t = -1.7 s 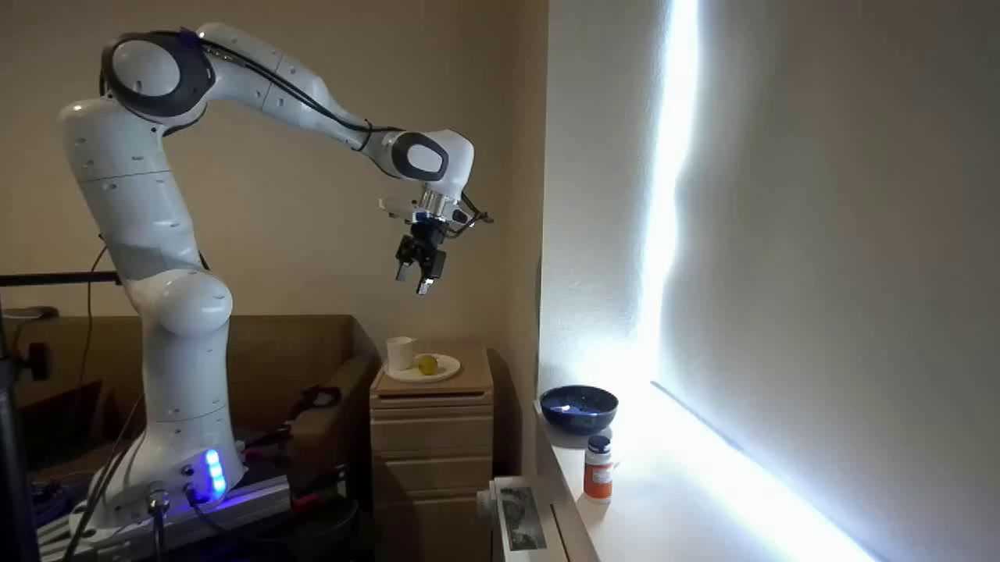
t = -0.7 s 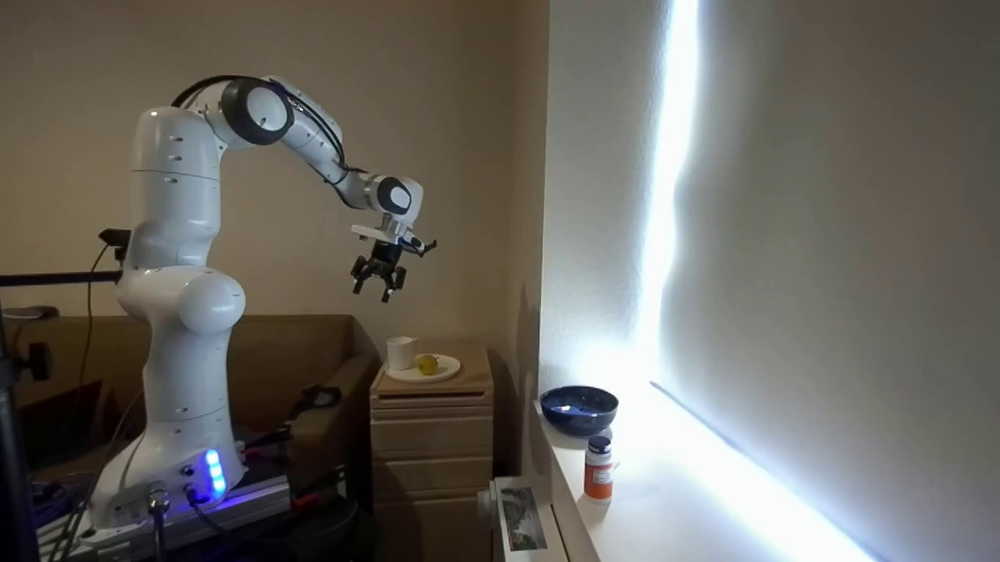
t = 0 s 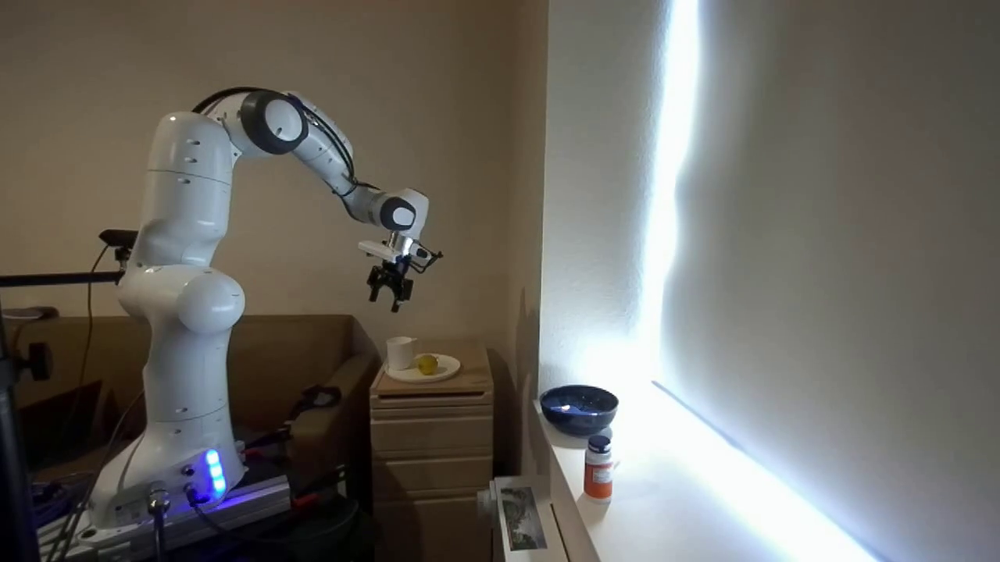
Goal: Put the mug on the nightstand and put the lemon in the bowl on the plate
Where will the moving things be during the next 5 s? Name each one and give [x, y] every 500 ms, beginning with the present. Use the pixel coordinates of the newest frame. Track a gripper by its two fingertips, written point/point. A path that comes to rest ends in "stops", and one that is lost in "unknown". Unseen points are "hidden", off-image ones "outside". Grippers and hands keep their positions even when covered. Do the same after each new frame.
yellow lemon: [427, 365] [427, 365] [427, 365] [427, 365] [427, 365] [427, 365] [427, 365] [427, 365] [427, 365] [427, 359] [429, 341]
gripper: [395, 312]/[374, 303] [401, 319]/[382, 316] [408, 325]/[391, 321] [426, 338]/[413, 333] [424, 343]/[411, 338] [432, 357]/[422, 350] [434, 362]/[426, 353] [434, 364]/[425, 355] [432, 368]/[424, 360] [431, 368]/[425, 361] [436, 349]/[429, 343]

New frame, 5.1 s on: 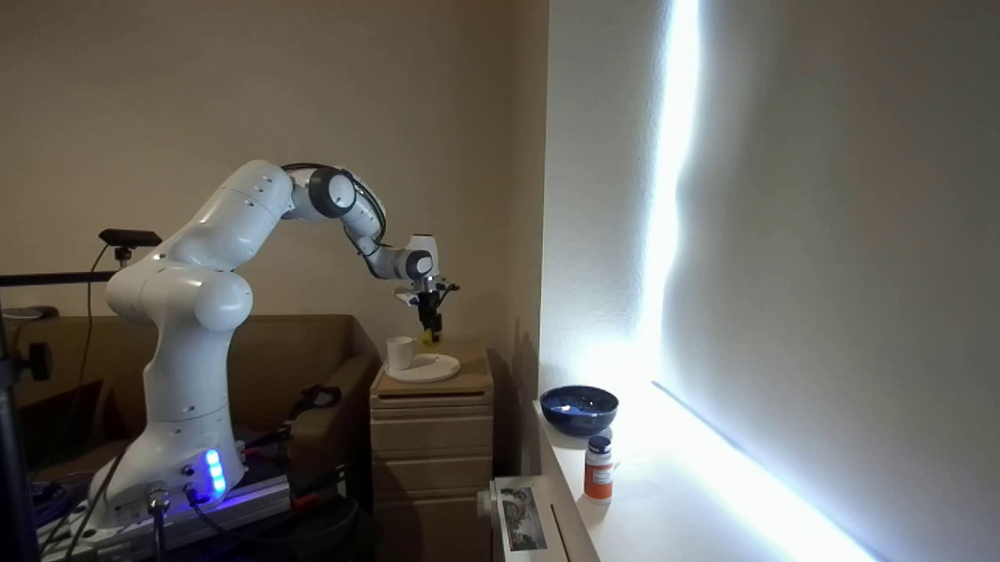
yellow lemon: [430, 336] [427, 334] [424, 332] [446, 347] [491, 378] [494, 387] [520, 416] [539, 429] [556, 439] [576, 447] [592, 447]
gripper: [436, 342]/[428, 336] [427, 331]/[422, 326] [423, 331]/[423, 325] [449, 348]/[453, 342] [487, 381]/[502, 375] [483, 390]/[502, 384] [505, 415]/[533, 411] [532, 431]/[564, 431] [535, 434]/[567, 436] [561, 445]/[592, 447] [580, 446]/[611, 449]

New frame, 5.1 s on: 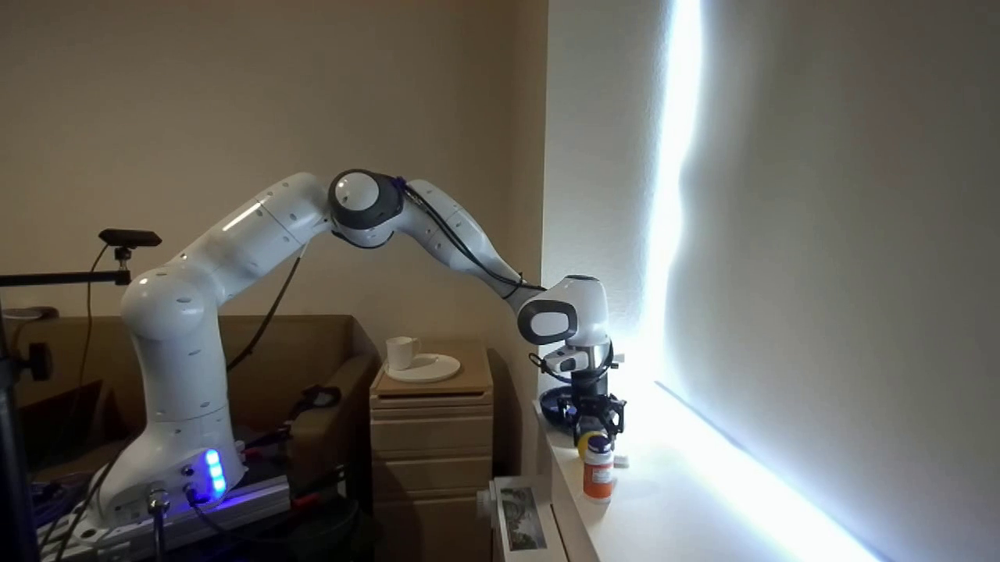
gripper: [580, 445]/[611, 449] [578, 439]/[619, 447] [576, 403]/[621, 406] [510, 375]/[552, 376] [494, 370]/[532, 369] [446, 352]/[472, 350] [437, 345]/[459, 342] [394, 319]/[405, 315] [394, 320]/[406, 316] [382, 329]/[390, 323] [381, 332]/[388, 326]

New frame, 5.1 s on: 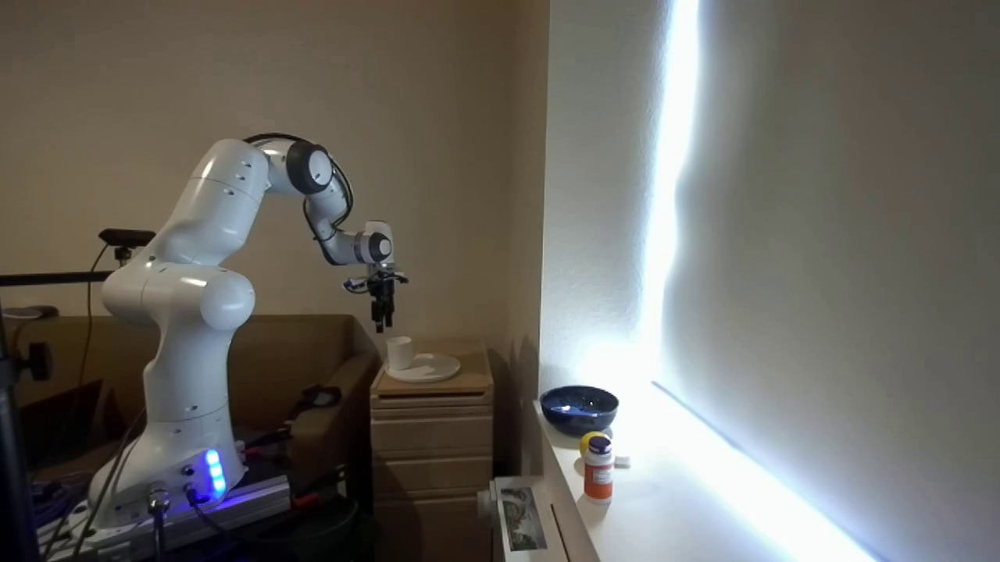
white mug: [402, 353] [402, 353] [402, 353] [402, 353] [402, 353] [402, 354] [412, 344] [433, 330] [448, 336] [463, 343] [472, 351]
gripper: [382, 333]/[389, 327] [391, 343]/[398, 334] [392, 350]/[400, 341] [390, 355]/[399, 347] [392, 357]/[398, 350] [395, 355]/[396, 354] [402, 348]/[403, 347] [427, 324]/[428, 324] [431, 333]/[432, 333] [461, 344]/[462, 344] [459, 346]/[461, 345]

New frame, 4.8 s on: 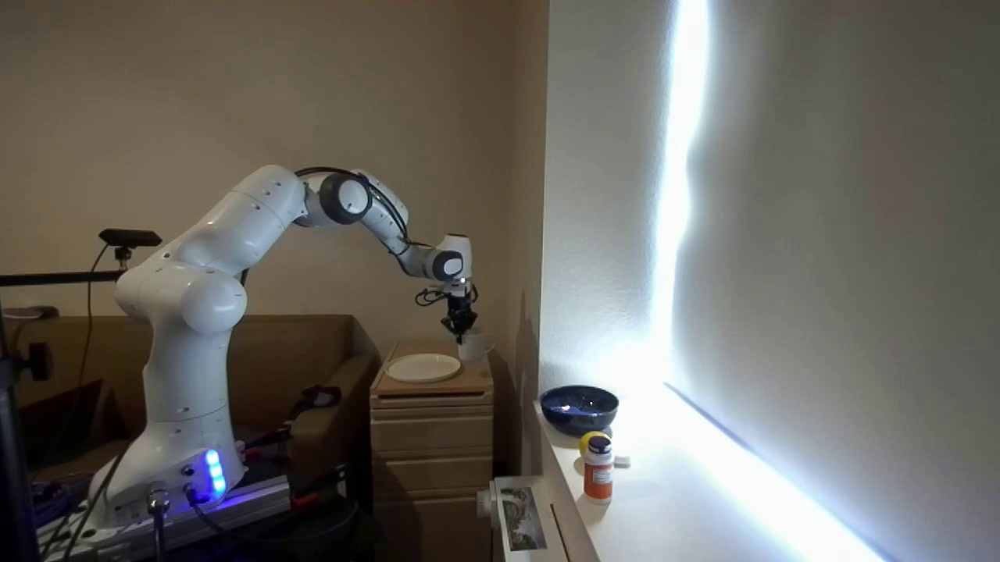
gripper: [461, 343]/[462, 343] [458, 356]/[459, 355] [460, 361]/[461, 360] [459, 362]/[462, 360] [457, 354]/[471, 349] [434, 320]/[452, 314] [422, 315]/[446, 315] [423, 316]/[450, 315] [459, 340]/[491, 342] [494, 358]/[527, 358] [512, 386]/[546, 388]

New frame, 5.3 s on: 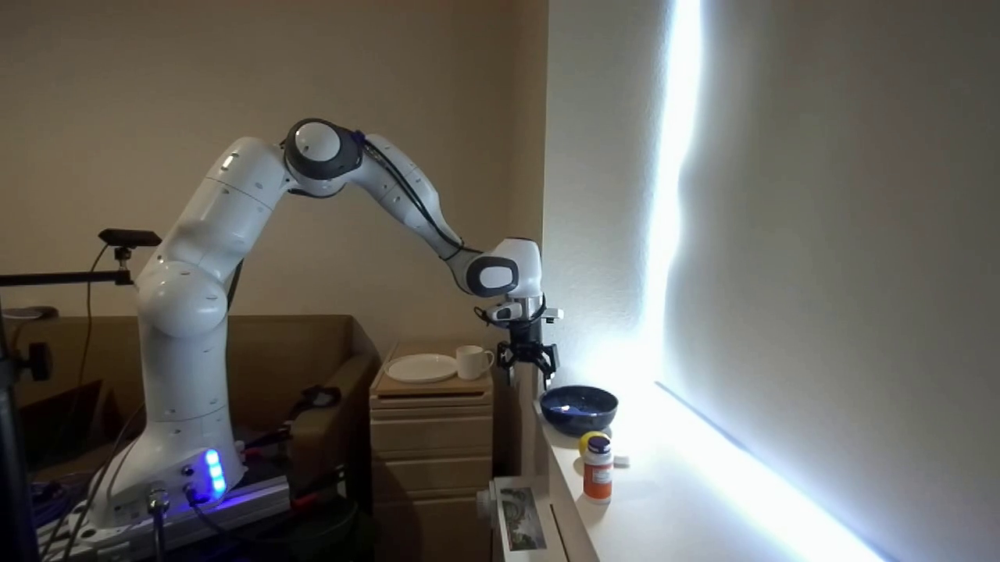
dark blue bowl: [578, 409] [578, 409] [578, 409] [578, 409] [579, 409] [581, 409] [583, 408] [586, 407] [581, 395] [568, 376] [527, 368]
gripper: [514, 385]/[547, 387] [529, 390]/[561, 390] [538, 391]/[569, 394] [535, 395]/[567, 400] [533, 405]/[564, 410] [539, 413]/[559, 417] [545, 410]/[554, 411] [551, 402]/[556, 402] [553, 401]/[556, 401] [535, 380]/[539, 379] [494, 375]/[497, 374]

